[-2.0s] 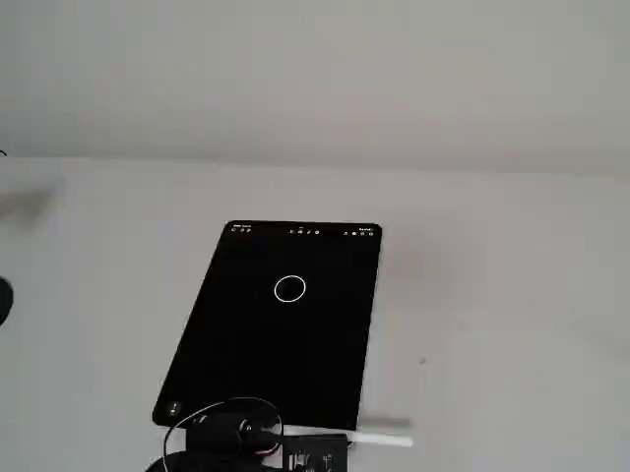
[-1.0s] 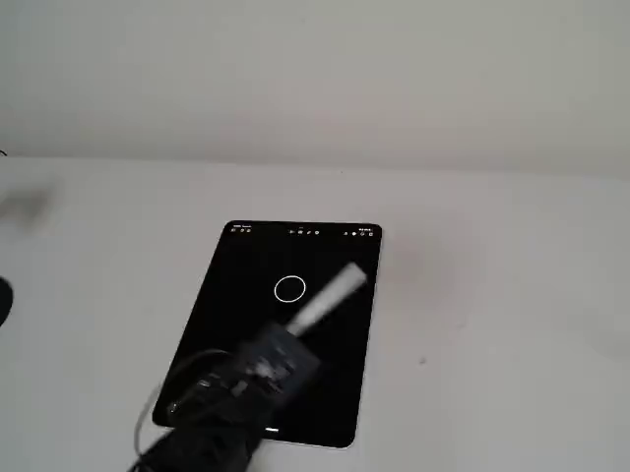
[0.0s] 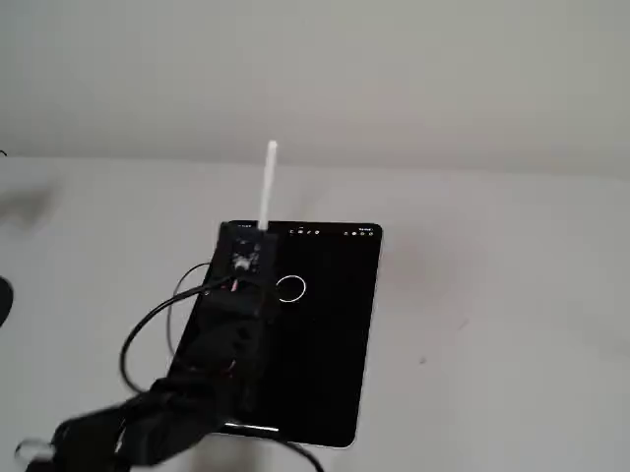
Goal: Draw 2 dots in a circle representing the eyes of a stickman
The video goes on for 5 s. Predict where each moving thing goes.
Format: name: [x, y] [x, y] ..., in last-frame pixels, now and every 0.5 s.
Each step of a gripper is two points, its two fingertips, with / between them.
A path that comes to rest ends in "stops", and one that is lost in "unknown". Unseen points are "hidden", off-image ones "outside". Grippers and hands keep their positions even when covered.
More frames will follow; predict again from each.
white stylus: [266, 206] [278, 209] [284, 213] [288, 220] [288, 223] [288, 222] [288, 221] [293, 219] [313, 204] [309, 208] [305, 212]
black robot gripper: [251, 259]/[268, 262] [264, 261]/[281, 263] [272, 265]/[289, 267] [277, 271]/[294, 273] [278, 274]/[294, 276] [277, 273]/[294, 275] [277, 273]/[294, 275] [280, 270]/[297, 272] [289, 253]/[305, 258] [289, 258]/[306, 262] [289, 263]/[306, 267]

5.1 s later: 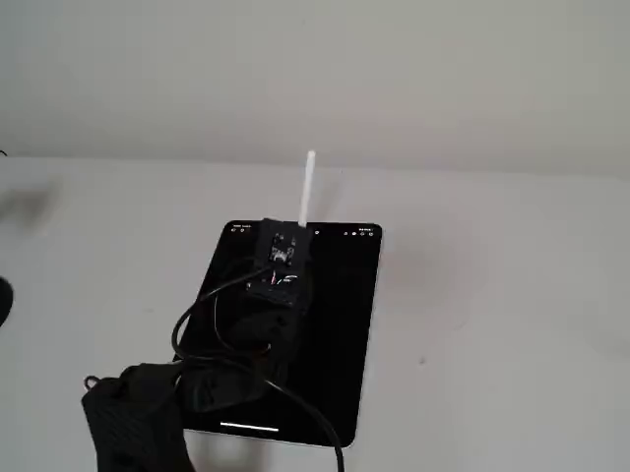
white stylus: [304, 213] [304, 217] [303, 221] [302, 225] [312, 213] [323, 201] [340, 188] [336, 246] [324, 324] [324, 374] [333, 405]
black robot gripper: [289, 265]/[306, 267] [289, 268]/[306, 271] [289, 272]/[306, 275] [289, 275]/[306, 278] [290, 259]/[305, 264] [290, 242]/[304, 251] [283, 213]/[293, 227] [263, 249]/[268, 268] [248, 323]/[252, 342] [250, 371]/[253, 390] [261, 398]/[263, 418]

